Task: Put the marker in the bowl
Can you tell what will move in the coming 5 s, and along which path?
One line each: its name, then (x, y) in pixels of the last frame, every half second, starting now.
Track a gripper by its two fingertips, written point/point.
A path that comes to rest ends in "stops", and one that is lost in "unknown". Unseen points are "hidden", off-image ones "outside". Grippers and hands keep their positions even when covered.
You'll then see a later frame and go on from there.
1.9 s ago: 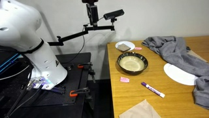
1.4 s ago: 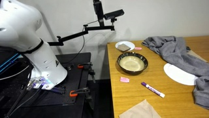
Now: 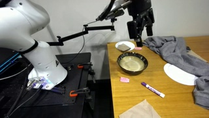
purple and white marker: (153, 89) (153, 89) (153, 89) (153, 89) (153, 89) (153, 89) (153, 89) (153, 89) (152, 92) (152, 87) (152, 70)
gripper: (141, 45)/(150, 35) (147, 63)/(158, 51) (148, 72)/(159, 61) (144, 78)/(155, 68) (145, 84)/(155, 74) (146, 89)/(155, 79) (147, 92)/(157, 82) (148, 94)/(157, 86) (150, 95)/(154, 91) (152, 91)/(153, 89) (152, 73)/(153, 70)

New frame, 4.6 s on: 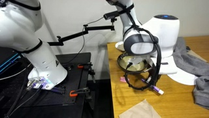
purple and white marker: (153, 86) (151, 66) (141, 45) (128, 38) (124, 42) (123, 50) (127, 57) (130, 63) (131, 64) stops
gripper: (152, 88)/(153, 86) (151, 68)/(152, 66) (141, 47)/(142, 45) (129, 39)/(129, 37) (125, 43)/(125, 41) (122, 52)/(123, 50) (128, 58)/(129, 57) (131, 59)/(132, 55) (130, 55)/(133, 47) (128, 44)/(131, 37) (122, 32)/(125, 26)

